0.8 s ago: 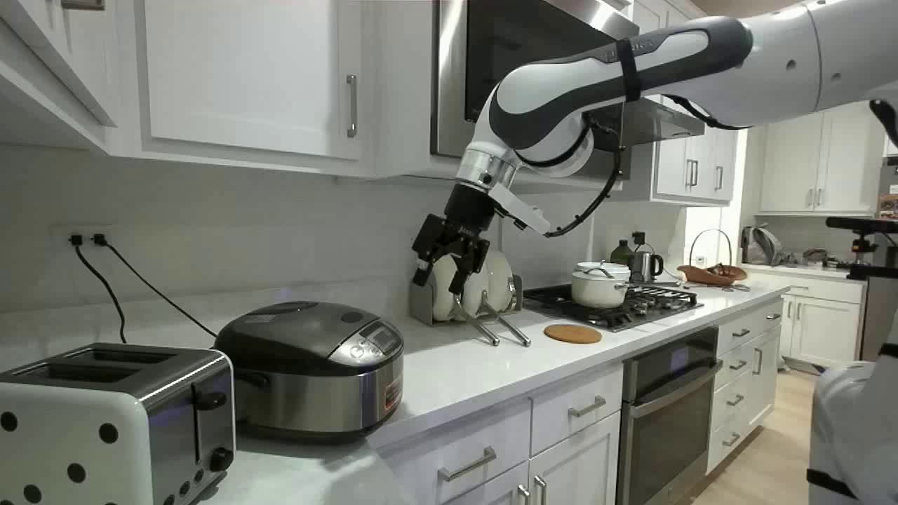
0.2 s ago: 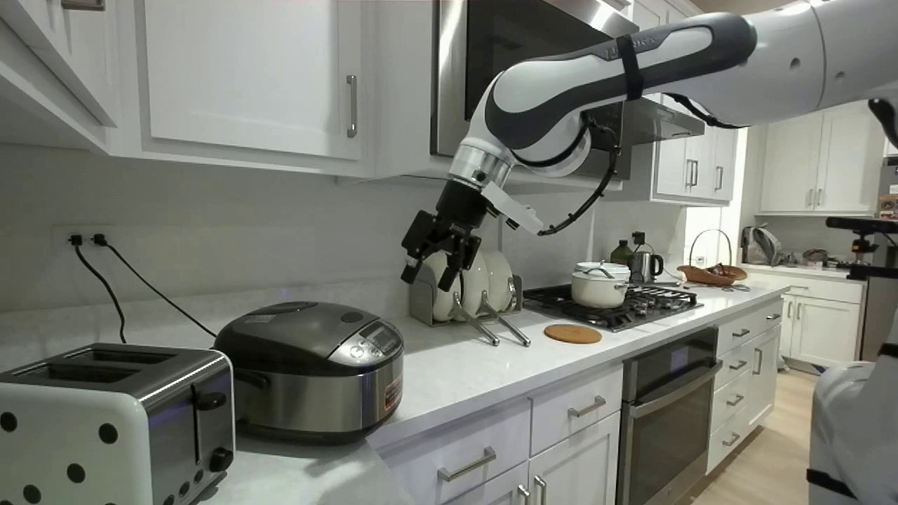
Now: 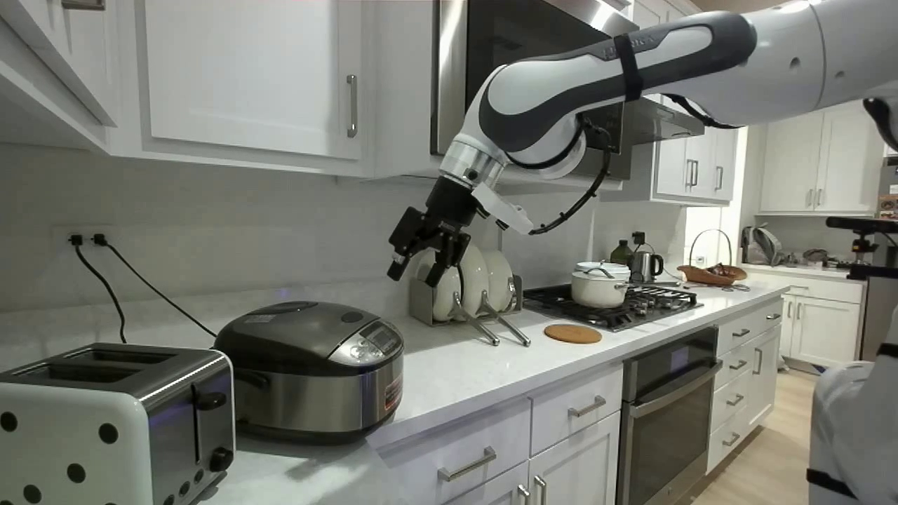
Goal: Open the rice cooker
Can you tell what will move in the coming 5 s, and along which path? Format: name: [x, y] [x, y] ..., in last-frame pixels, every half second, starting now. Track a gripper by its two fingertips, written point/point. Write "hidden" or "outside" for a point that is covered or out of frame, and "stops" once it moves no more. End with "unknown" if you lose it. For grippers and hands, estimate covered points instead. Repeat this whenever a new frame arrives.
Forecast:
gripper: [428, 284]/[394, 278] [389, 291]/[371, 291] [370, 279]/[370, 279] [371, 268]/[370, 268] [356, 286]/[355, 287] [347, 298]/[345, 298] [354, 294]/[353, 295] [357, 304]/[356, 304] [361, 313]/[360, 314] stops

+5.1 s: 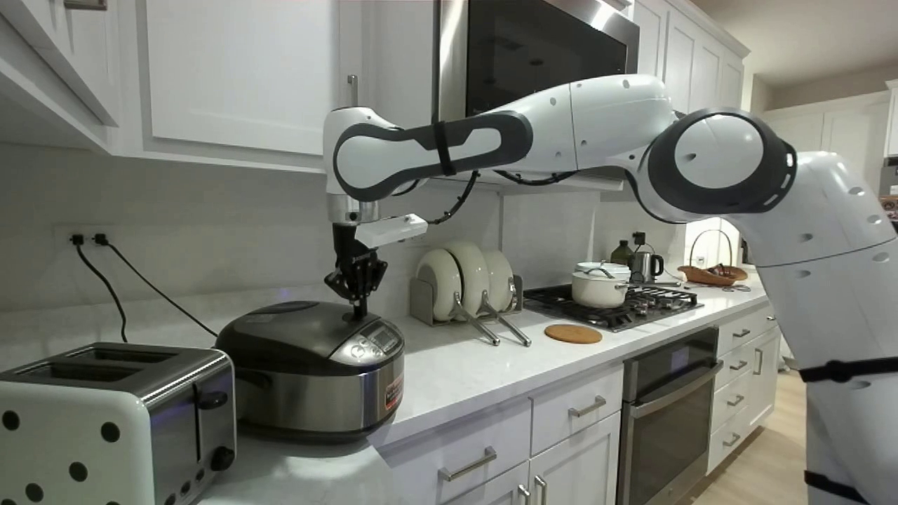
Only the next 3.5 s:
dark rice cooker lid: [296, 330] [296, 329] [296, 325] [293, 310] [289, 296] [283, 286] stops
gripper: [360, 315]/[359, 316] [360, 317]/[359, 318] [359, 311]/[358, 312] [348, 277]/[347, 277] [342, 253]/[337, 254] [355, 215]/[327, 213] [388, 195]/[350, 187] [400, 198]/[362, 192]

